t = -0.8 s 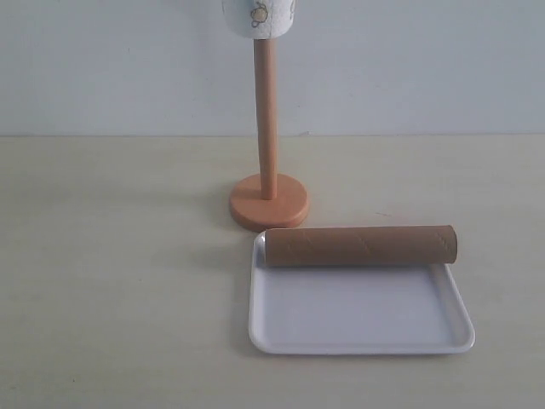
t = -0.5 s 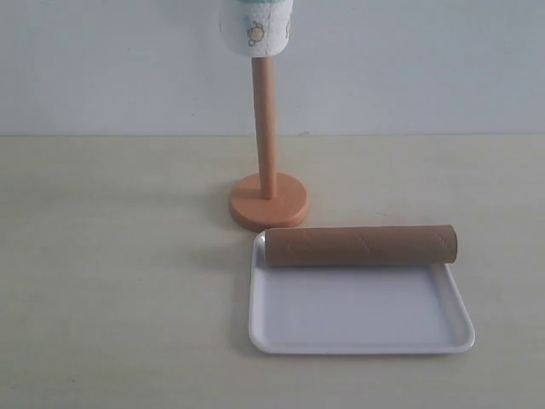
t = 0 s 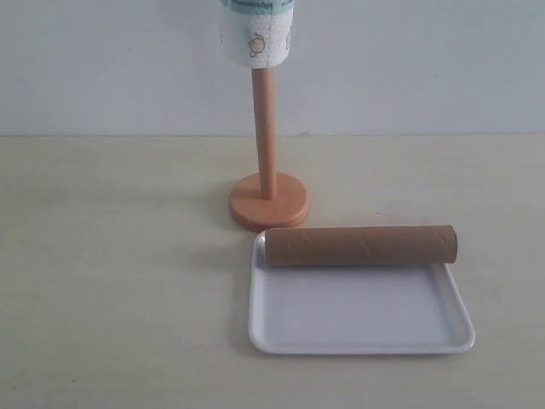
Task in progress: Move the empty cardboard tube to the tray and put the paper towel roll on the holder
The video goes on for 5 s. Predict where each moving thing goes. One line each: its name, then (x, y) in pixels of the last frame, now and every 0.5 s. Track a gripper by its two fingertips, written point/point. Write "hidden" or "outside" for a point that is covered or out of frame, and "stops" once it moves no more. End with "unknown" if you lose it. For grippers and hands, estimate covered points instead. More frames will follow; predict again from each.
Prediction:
patterned paper towel roll: (256, 24) (257, 31) (258, 40) (256, 47) (255, 53) (261, 63) (266, 87) (271, 110) (273, 124) stops
wooden paper towel holder: (267, 145) (261, 146) (257, 147) (254, 147) (257, 147) (268, 146) stops
robot's left gripper: outside outside outside outside outside outside (266, 51)/(303, 60) (261, 58)/(309, 62) (264, 16)/(315, 27) outside outside

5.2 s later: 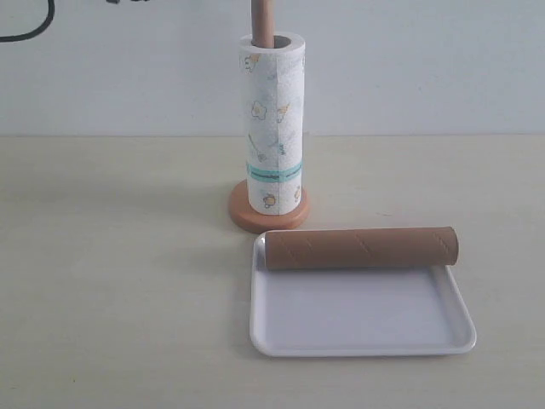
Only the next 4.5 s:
robot's left gripper: outside (230, 2)/outside (229, 1)/outside outside outside outside outside outside outside outside

